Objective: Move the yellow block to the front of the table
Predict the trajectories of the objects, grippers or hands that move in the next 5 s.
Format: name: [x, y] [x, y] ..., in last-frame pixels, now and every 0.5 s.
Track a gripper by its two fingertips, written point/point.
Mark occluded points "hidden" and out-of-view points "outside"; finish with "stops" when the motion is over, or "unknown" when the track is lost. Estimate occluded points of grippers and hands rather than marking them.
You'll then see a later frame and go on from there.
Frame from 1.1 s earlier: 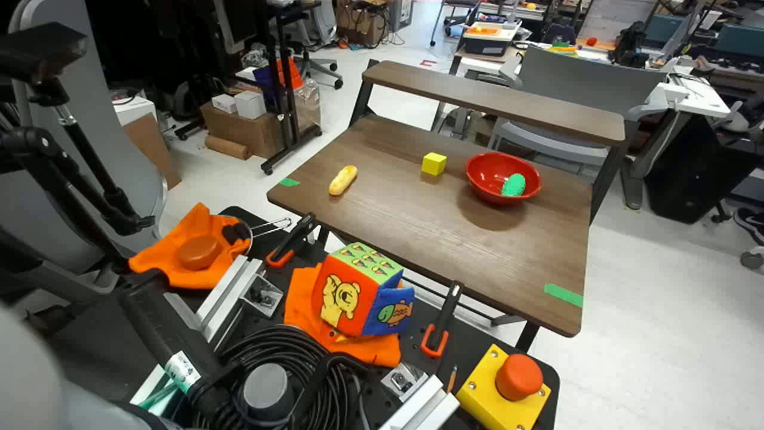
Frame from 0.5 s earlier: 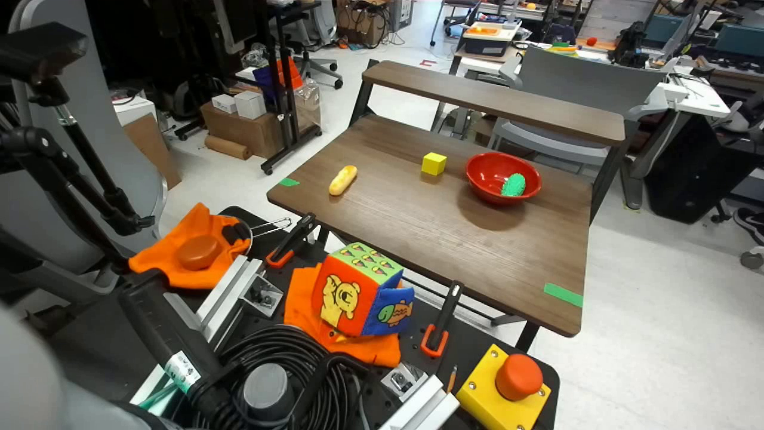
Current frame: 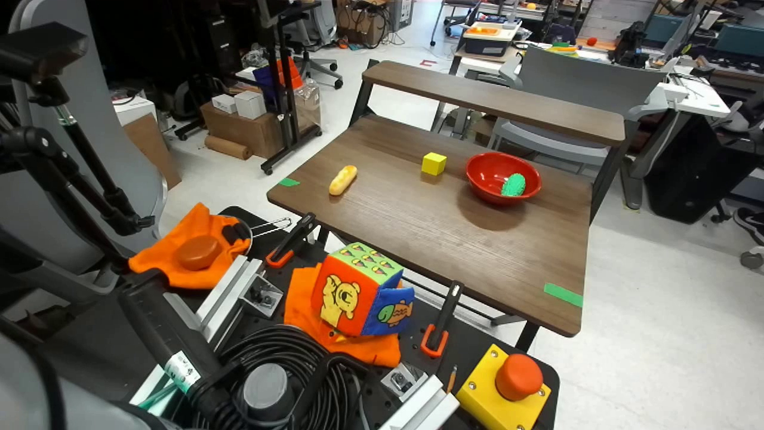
yellow block: [433, 164] [433, 164] [433, 164] [433, 164] [433, 164] [433, 164] [433, 164] [430, 157] [425, 148] [410, 138] [414, 167]
gripper: [267, 39]/[214, 6] [363, 48]/[320, 25] [417, 90]/[380, 76] [434, 113]/[399, 101] [443, 133]/[409, 123] [448, 150]/[414, 141] [450, 162]/[417, 154] [446, 166]/[422, 160] [439, 160]/[425, 157] [419, 142]/[404, 138] [424, 175]/[411, 166]

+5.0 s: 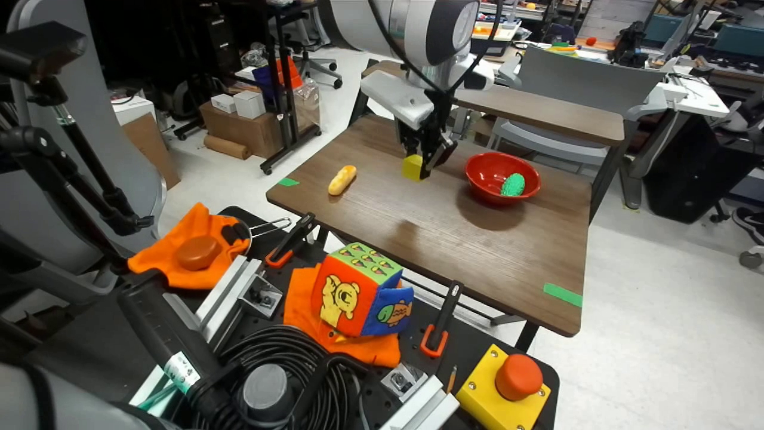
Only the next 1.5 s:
yellow block: [414, 167] [446, 213] [448, 223] [449, 231]
gripper: [424, 175]/[411, 166] [454, 224]/[442, 212] [456, 241]/[442, 227] [461, 218]/[433, 188]

